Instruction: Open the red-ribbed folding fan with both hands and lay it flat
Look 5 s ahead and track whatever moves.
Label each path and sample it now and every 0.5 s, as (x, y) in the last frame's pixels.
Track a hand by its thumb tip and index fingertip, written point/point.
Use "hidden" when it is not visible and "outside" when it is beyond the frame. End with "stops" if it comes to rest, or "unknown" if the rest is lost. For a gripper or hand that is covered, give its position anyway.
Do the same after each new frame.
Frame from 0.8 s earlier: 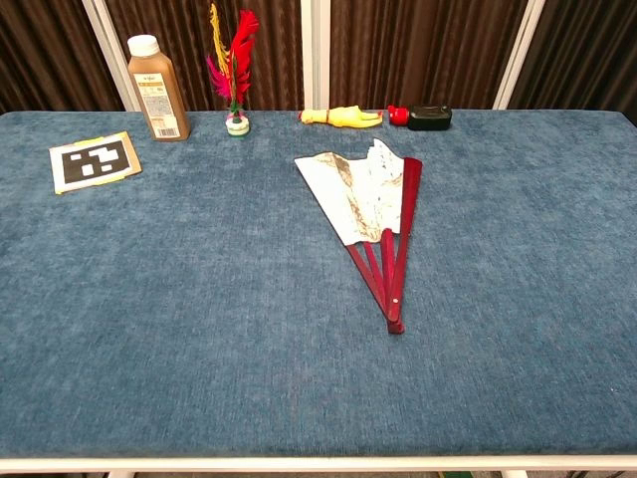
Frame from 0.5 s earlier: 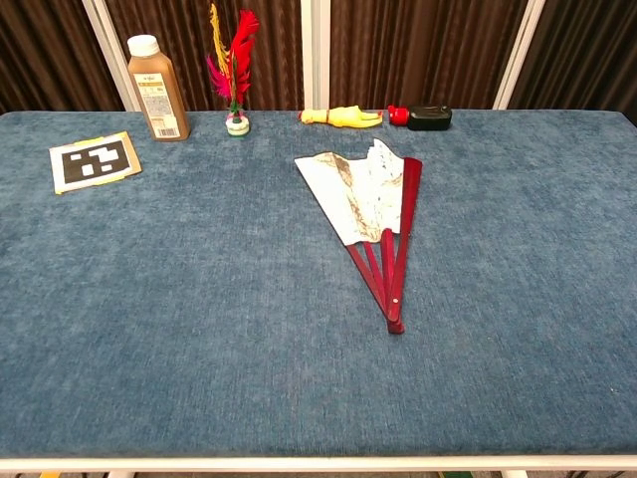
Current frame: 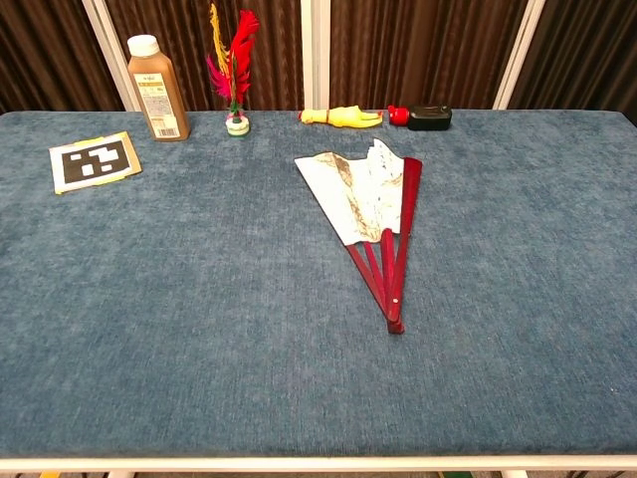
red-ribbed folding fan: (367, 211) (367, 211) (367, 211) (366, 211) (355, 208) (380, 157) (373, 51) (314, 16) (274, 26) (259, 33) (264, 33)
left robot hand: outside outside outside outside outside outside (110, 109)/(131, 9) (234, 109)/(219, 33) (285, 111)/(267, 72) (303, 110)/(279, 76) (291, 117)/(265, 83)
right robot hand: outside outside (433, 236)/(405, 199) (415, 241)/(391, 213) (394, 222)/(381, 213) (388, 148)/(378, 139) (391, 35)/(382, 22) (362, 1)/(352, 0) (296, 3)/(288, 0) (271, 5)/(265, 0) (267, 2)/(261, 0)

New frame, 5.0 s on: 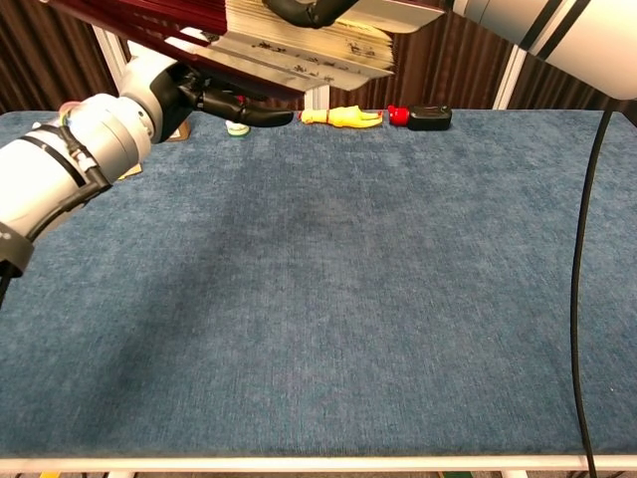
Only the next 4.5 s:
red-ribbed folding fan: (264, 33) (264, 27) (272, 35) (296, 53) (323, 73) (342, 93) (348, 112) (362, 146) (400, 190) (410, 215)
left robot hand: (291, 117)/(265, 83) (282, 86)/(246, 58) (264, 78)/(223, 45) (222, 99)/(189, 70) (180, 126)/(164, 104) (161, 141)/(154, 123) (163, 154)/(163, 112) (167, 184)/(182, 99) (153, 178)/(168, 79) (71, 141)/(72, 27)
right robot hand: (267, 2)/(261, 0) (265, 2)/(259, 0) (273, 2)/(266, 0) (319, 14)/(309, 2) (375, 37)/(361, 17) (420, 60)/(403, 42) (449, 86)/(433, 70) (470, 138)/(457, 124) (540, 227)/(466, 137) (598, 241)/(527, 135)

